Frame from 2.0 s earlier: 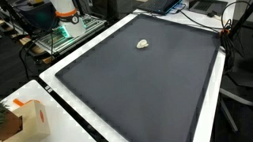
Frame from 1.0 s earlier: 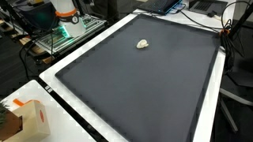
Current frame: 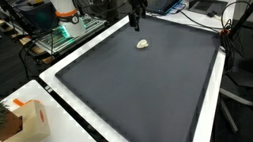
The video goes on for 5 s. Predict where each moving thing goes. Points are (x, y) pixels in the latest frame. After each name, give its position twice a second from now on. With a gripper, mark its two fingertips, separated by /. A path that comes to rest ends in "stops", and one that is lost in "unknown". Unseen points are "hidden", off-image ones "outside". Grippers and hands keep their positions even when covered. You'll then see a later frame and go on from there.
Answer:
gripper: (137, 31)/(143, 19) (142, 40)/(148, 29) (140, 43)/(148, 35) (142, 39)/(149, 33) (145, 34)/(150, 31) (148, 34)/(151, 33) (148, 36)/(152, 36) (150, 37)/(155, 36) (150, 40)/(158, 38) (148, 45)/(160, 41) (145, 48)/(158, 39)

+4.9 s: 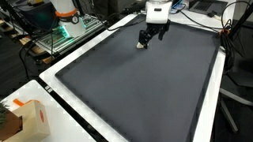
gripper: (146, 48)/(159, 40) (140, 49)/(152, 37) (136, 50)/(145, 37) (133, 52)/(140, 38) (133, 53)/(139, 40) (138, 51)/(143, 38) (143, 42)/(145, 31) (148, 33)/(146, 22) (149, 28)/(146, 19) (147, 31)/(144, 21) (144, 39)/(141, 30)

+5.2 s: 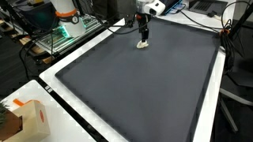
gripper: (143, 42)/(140, 33) (144, 45)/(142, 40) (144, 45)/(144, 44) (144, 45)/(144, 44) (146, 46)/(144, 42) (150, 43)/(147, 35) (150, 34)/(149, 26) (152, 28)/(152, 21) (152, 29)/(151, 26) (154, 35)/(150, 35) (154, 40)/(150, 41)

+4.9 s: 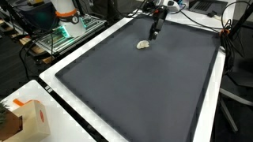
gripper: (154, 39)/(150, 40) (153, 38)/(150, 41) (151, 36)/(149, 41) (151, 36)/(150, 41) (152, 37)/(152, 41) (153, 37)/(155, 36) (146, 37)/(152, 31) (140, 39)/(147, 28) (136, 41)/(142, 27) (131, 45)/(135, 30) (134, 48)/(138, 33)

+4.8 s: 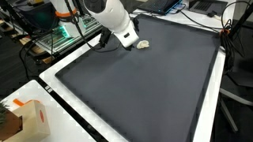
gripper: (132, 47)/(137, 32) (137, 50)/(141, 35) (141, 52)/(143, 37) (146, 52)/(145, 37) (148, 50)/(145, 36) (150, 47)/(146, 33) (155, 39)/(151, 25) (152, 27)/(153, 14) (146, 20)/(153, 10) (142, 17)/(150, 10) (139, 22)/(150, 16)

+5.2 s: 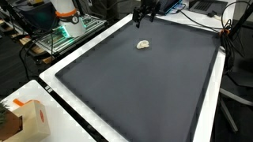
gripper: (138, 27)/(150, 22) (137, 39)/(149, 34) (136, 44)/(148, 41) (139, 47)/(146, 45) (142, 46)/(145, 45) (142, 46)/(144, 46) (140, 46)/(146, 45) (137, 45)/(150, 41) (138, 37)/(151, 33) (131, 38)/(145, 31) (125, 41)/(139, 34)

